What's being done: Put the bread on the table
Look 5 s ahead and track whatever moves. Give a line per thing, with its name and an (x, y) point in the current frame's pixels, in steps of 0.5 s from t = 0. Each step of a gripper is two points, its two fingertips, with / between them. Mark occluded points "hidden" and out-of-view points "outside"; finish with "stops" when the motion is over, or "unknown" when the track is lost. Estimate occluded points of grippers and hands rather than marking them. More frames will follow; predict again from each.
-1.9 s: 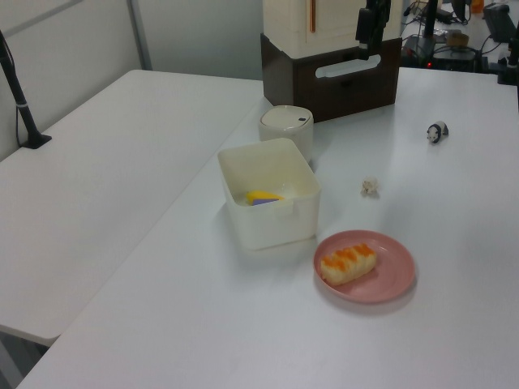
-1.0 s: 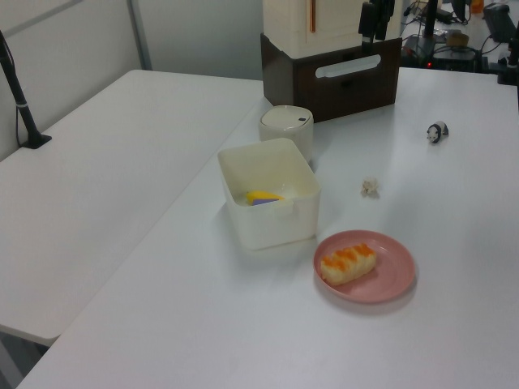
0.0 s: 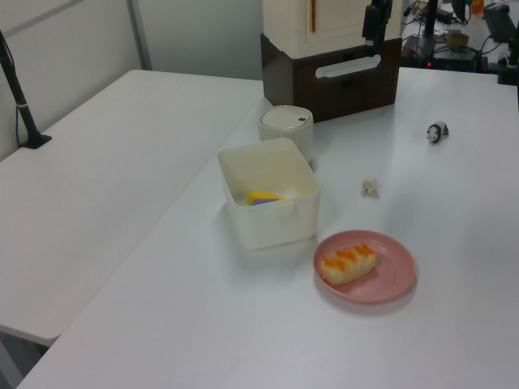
bread roll with orange stripes: (349, 264) (349, 264) (349, 264) (349, 264) (349, 264) (349, 264) (349, 264) (348, 263) (344, 256) (356, 228) (371, 165)
gripper: (379, 43)/(370, 57) (379, 44)/(370, 58) (376, 56)/(371, 73) (391, 104)/(401, 127) (372, 162)/(388, 190) (353, 207)/(361, 241) (355, 236)/(365, 274) (354, 239)/(363, 273) (355, 251)/(357, 258) (359, 221)/(360, 225) (380, 158)/(382, 161)

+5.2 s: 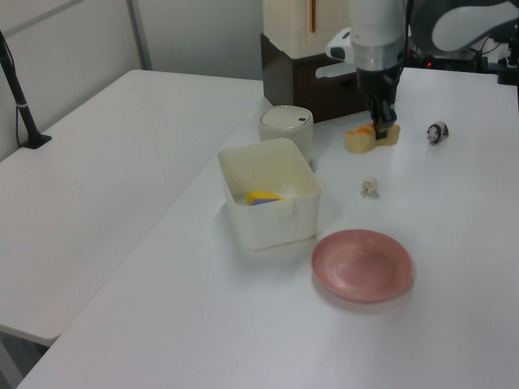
bread roll with orange stripes: (372, 138) (382, 146) (397, 177) (407, 194) (440, 205) stops
gripper: (380, 134)/(381, 137) (390, 141)/(391, 144) (406, 169)/(408, 172) (402, 175)/(413, 184) (391, 161)/(409, 178) (372, 116)/(388, 139) (365, 77)/(373, 96) (367, 54)/(357, 71) (375, 32)/(361, 46) (385, 23)/(371, 35) (384, 31)/(369, 43)

